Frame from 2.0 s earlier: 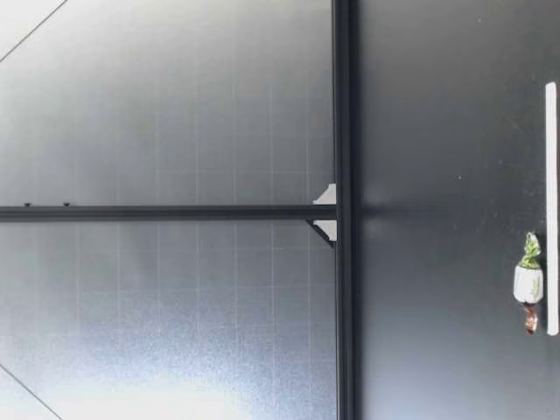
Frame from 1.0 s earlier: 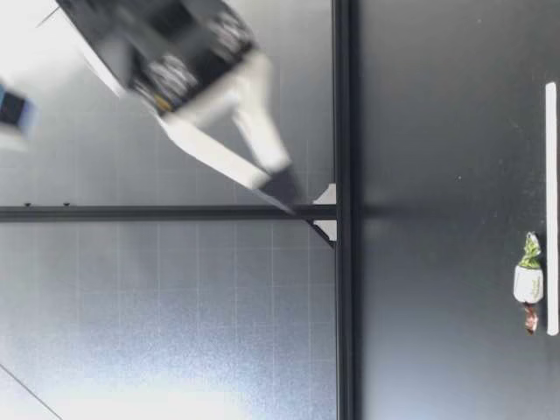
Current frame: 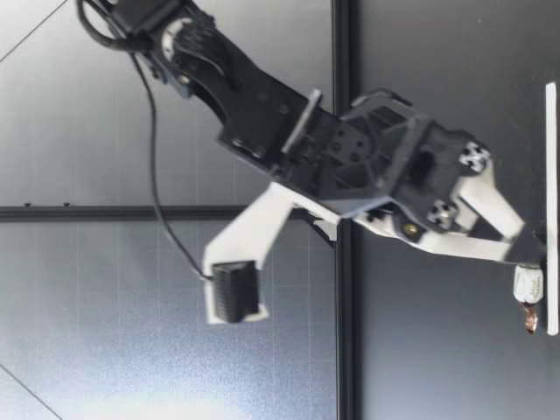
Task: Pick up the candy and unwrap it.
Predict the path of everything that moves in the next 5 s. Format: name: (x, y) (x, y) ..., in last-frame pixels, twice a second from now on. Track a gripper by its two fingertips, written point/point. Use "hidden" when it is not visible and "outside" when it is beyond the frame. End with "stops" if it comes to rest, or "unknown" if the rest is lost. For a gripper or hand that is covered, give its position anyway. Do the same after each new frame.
foil-wrapped candy: (528, 283) (528, 284) (504, 288) (384, 276) (281, 265) (226, 283) (218, 289) (205, 289) (200, 288) (176, 283) (163, 274)
robot's left gripper: outside outside outside outside (169, 418)/outside (182, 357)/(211, 380) (170, 348)/(196, 370) (177, 344)/(195, 358) (174, 344)/(175, 345) (156, 370)/(156, 370) (144, 357)/(144, 357)
robot's right gripper: (498, 250)/(451, 238) (519, 242)/(482, 230) (509, 230)/(505, 229) (387, 237)/(387, 237) (256, 205)/(256, 205) (207, 220)/(207, 220) (196, 227)/(196, 227) (184, 227)/(184, 227) (173, 225)/(173, 225) (151, 200)/(151, 200) (128, 201)/(128, 201)

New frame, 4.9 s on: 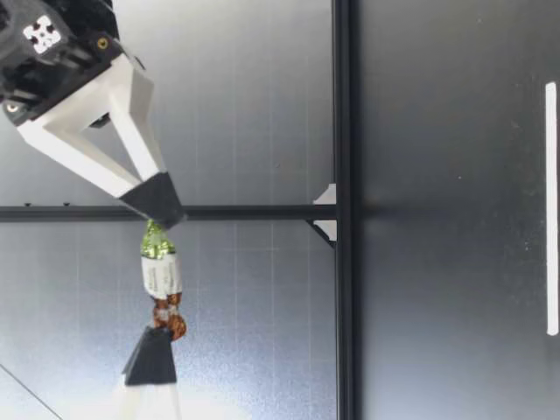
foil-wrapped candy: (162, 276) (166, 267) (174, 263) (181, 259) (188, 255) (188, 256) (188, 257) (191, 258) (196, 257) (201, 256) (201, 253)
robot's left gripper: (147, 364)/(147, 364) (143, 329)/(143, 329) (137, 359)/(137, 359) (145, 325)/(145, 325) (140, 329)/(140, 329) (139, 333)/(139, 333) (139, 333)/(139, 333) (139, 333)/(139, 333) (153, 338)/(153, 338) (180, 335)/(178, 354) (197, 292)/(196, 296)
robot's right gripper: (134, 196)/(134, 196) (136, 210)/(136, 210) (141, 184)/(141, 184) (148, 202)/(148, 202) (150, 197)/(172, 194) (56, 199)/(104, 197) (86, 237)/(129, 227) (138, 236)/(155, 229) (143, 230)/(143, 230) (148, 228)/(148, 228) (150, 228)/(150, 228)

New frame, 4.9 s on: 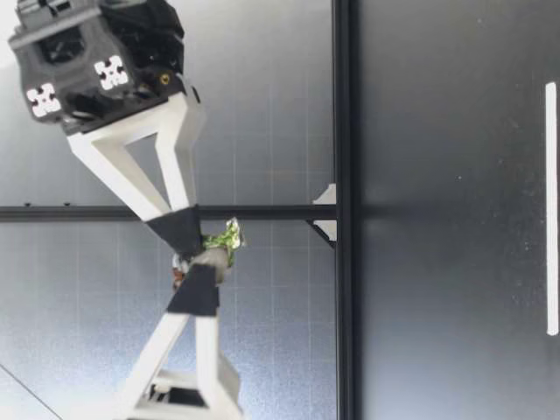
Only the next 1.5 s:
foil-wrapped candy: (206, 255) (182, 242) (200, 228) (207, 224)
robot's left gripper: (191, 296)/(187, 302) (236, 280)/(240, 276) (202, 306)/(201, 308) (186, 313)/(186, 314)
robot's right gripper: (151, 228)/(151, 228) (128, 207)/(128, 207) (150, 194)/(150, 194) (158, 190)/(161, 189)

